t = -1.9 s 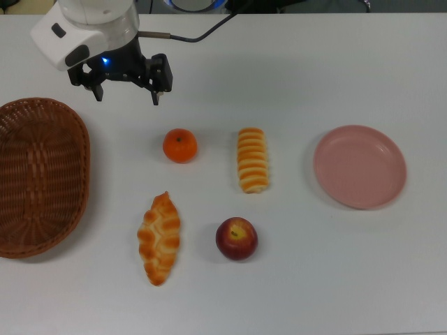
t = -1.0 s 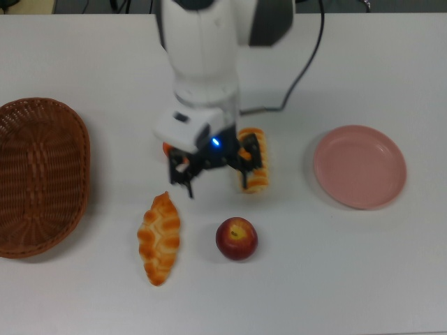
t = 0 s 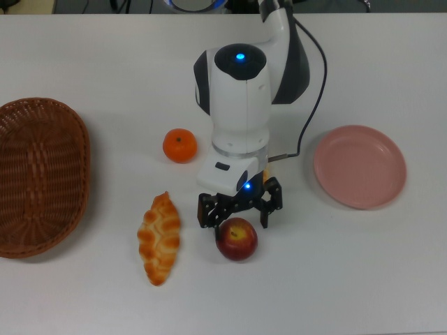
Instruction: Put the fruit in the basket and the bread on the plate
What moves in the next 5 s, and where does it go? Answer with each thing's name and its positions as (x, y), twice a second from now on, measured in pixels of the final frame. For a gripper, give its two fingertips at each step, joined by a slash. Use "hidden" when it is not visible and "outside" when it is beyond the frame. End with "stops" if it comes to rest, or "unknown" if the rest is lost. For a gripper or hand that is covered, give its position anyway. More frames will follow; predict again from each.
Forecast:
red apple: (237, 239) (237, 241) (219, 242) (94, 163) (32, 146) (36, 153) (53, 146) (60, 144) stops
gripper: (219, 237)/(263, 226) (216, 249)/(254, 239) (193, 245)/(238, 243) (57, 148)/(103, 160) (9, 135)/(51, 152) (10, 144)/(51, 158) (14, 147)/(61, 158) (121, 133)/(168, 133) (174, 138)/(212, 130) (177, 143)/(216, 134) (233, 145)/(267, 133)

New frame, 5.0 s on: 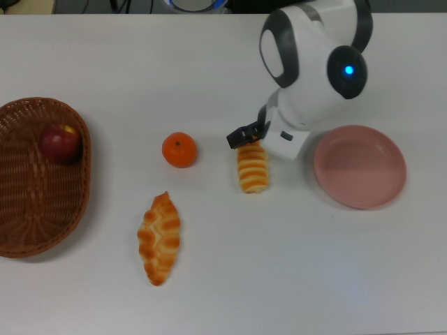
orange: (180, 149) (180, 149) (180, 149) (180, 149) (180, 149) (180, 149) (180, 149) (180, 149) (171, 152) (153, 156) (81, 166)
small ridged bread roll: (253, 160) (256, 159) (268, 156) (314, 151) (368, 162) (364, 166) stops
gripper: (233, 145)/(267, 133) (241, 153)/(267, 144) (249, 153)/(260, 150) (309, 136)/(320, 131) (359, 157)/(367, 152) (355, 158)/(373, 146) (264, 128)/(298, 123) (174, 137)/(209, 131) (157, 150)/(188, 144) (147, 151)/(175, 146) (63, 148)/(103, 154)

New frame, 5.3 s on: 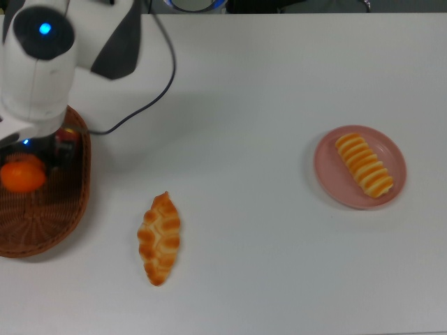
orange: (23, 174) (24, 190) (34, 197) stops
pointed braided bread: (159, 239) (159, 239) (159, 239) (159, 239) (159, 239) (165, 239) (179, 239) (325, 206) (366, 167) (347, 168) (345, 167)
gripper: (3, 160)/(45, 169) (4, 179)/(43, 186) (5, 176)/(56, 185) (130, 207)/(173, 204) (145, 213)/(178, 209) (154, 214)/(166, 213) (177, 207)/(183, 207) (314, 175)/(320, 174) (356, 142)/(361, 140) (332, 145)/(341, 141) (314, 119)/(349, 111)

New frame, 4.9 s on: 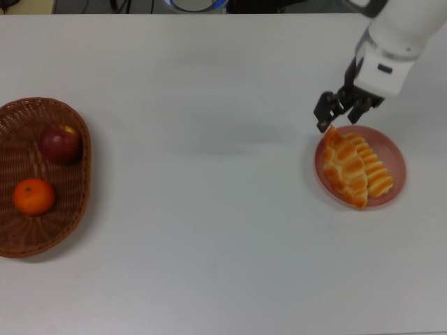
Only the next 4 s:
gripper: (322, 130)/(350, 122) (238, 60)/(290, 58) (120, 54)/(173, 61) (74, 52)/(126, 58) (65, 51)/(117, 55) (55, 48)/(108, 53) (48, 45)/(100, 51) (11, 31)/(63, 38) (23, 33)/(75, 37)

